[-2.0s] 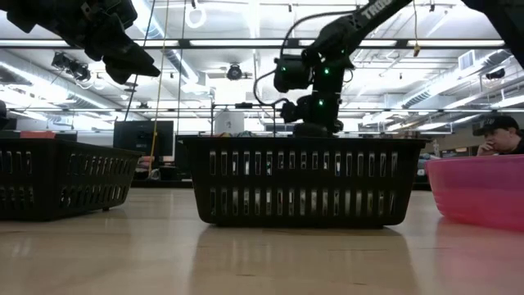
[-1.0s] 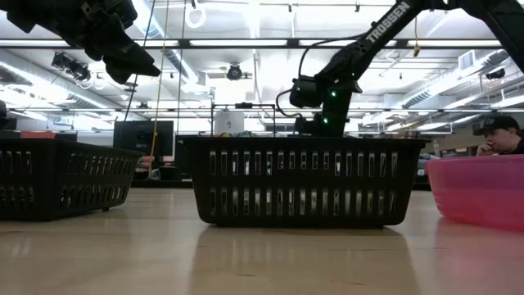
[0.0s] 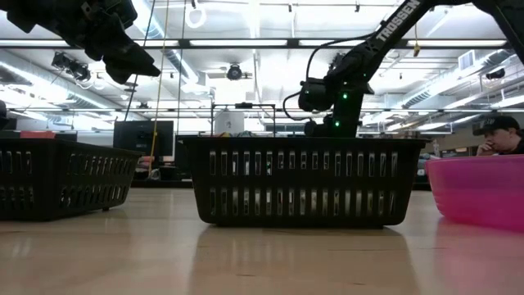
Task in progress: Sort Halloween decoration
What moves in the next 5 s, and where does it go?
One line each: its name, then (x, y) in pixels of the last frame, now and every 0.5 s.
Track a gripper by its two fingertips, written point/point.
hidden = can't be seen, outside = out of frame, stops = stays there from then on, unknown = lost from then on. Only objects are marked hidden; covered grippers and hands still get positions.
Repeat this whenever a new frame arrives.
small beige decoration: hidden hidden hidden hidden hidden hidden (305, 115) (301, 79) (317, 100) (323, 129) hidden
robot's right gripper: (329, 182)/(337, 179) (336, 189)/(344, 187) (337, 193)/(344, 191) (342, 194)/(346, 193) (339, 180)/(343, 180) (332, 151)/(336, 152) (306, 121)/(309, 127) (295, 76)/(296, 86) (325, 76)/(322, 91) (331, 136)/(328, 149) (321, 139)/(319, 157)

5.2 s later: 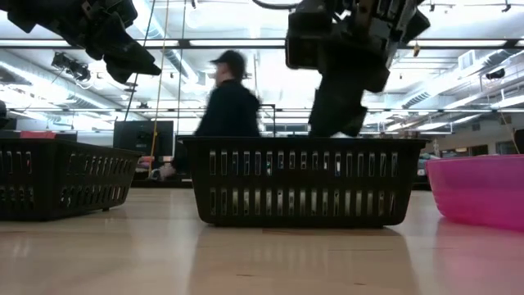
robot's right gripper: (313, 126)/(312, 143) (279, 135)/(284, 140) (318, 164)/(324, 164) (326, 164)/(338, 163) (329, 178)/(342, 177) (333, 190)/(345, 189) (334, 191)/(340, 190) (333, 183)/(339, 183) (322, 164)/(327, 165) (316, 157)/(321, 160) (328, 147)/(331, 153)

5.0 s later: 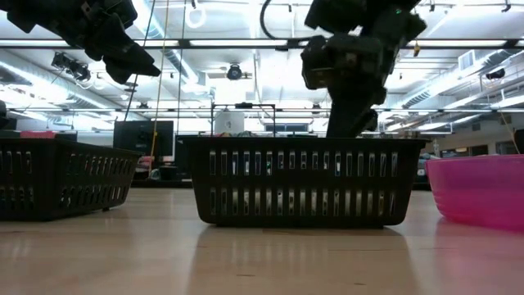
small red-orange decoration: hidden (366, 91) (484, 102) hidden hidden hidden hidden hidden hidden hidden hidden
robot's right gripper: (328, 147)/(331, 153) (357, 88)/(356, 101) (483, 99)/(473, 112) (507, 147)/(497, 157) (506, 162)/(497, 178) (422, 114)/(417, 137) (294, 114)/(297, 128) (254, 118)/(261, 126) (202, 127)/(212, 132) (198, 158)/(209, 158) (199, 170)/(213, 169)

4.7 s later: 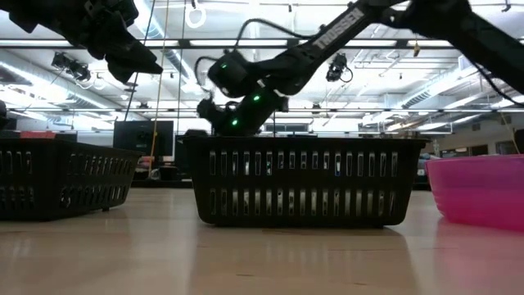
robot's right gripper: (196, 171)/(209, 169) (201, 178)/(215, 177) (198, 167)/(211, 167) (199, 167)/(212, 167) (200, 190)/(213, 188) (204, 190)/(217, 187) (212, 182)/(224, 180) (215, 186)/(227, 185) (220, 190)/(230, 188) (214, 187)/(222, 186) (216, 190)/(223, 189)

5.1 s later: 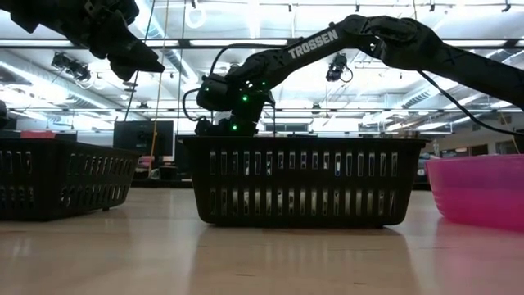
shiny orange decoration: hidden hidden hidden hidden hidden hidden hidden (312, 115) (343, 98) (366, 87) (458, 102)
robot's right gripper: (217, 190)/(222, 189) (217, 189)/(222, 188) (212, 174)/(216, 174) (212, 160)/(216, 160) (227, 154)/(230, 155) (255, 136)/(256, 137) (297, 125)/(297, 126) (319, 112)/(315, 116) (353, 97)/(341, 103) (385, 84)/(366, 91) (482, 99)/(459, 102)

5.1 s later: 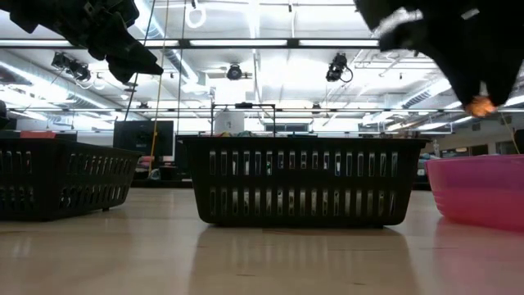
robot's left gripper: (158, 69)/(154, 63) (158, 69)/(154, 63) (158, 69)/(154, 63) (160, 66)/(156, 60) (165, 57)/(161, 51) (175, 32)/(172, 24) (154, 14)/(150, 6) (138, 30)/(134, 22) (140, 45)/(136, 38) (140, 49)/(136, 42) (145, 71)/(142, 65)
robot's right gripper: (499, 104)/(475, 107) outside outside/(516, 188) outside/(497, 156) (357, 68)/(353, 74) outside outside/(384, 2) outside/(411, 8) (415, 24)/(415, 32) (412, 40)/(412, 48) (404, 53)/(404, 61)

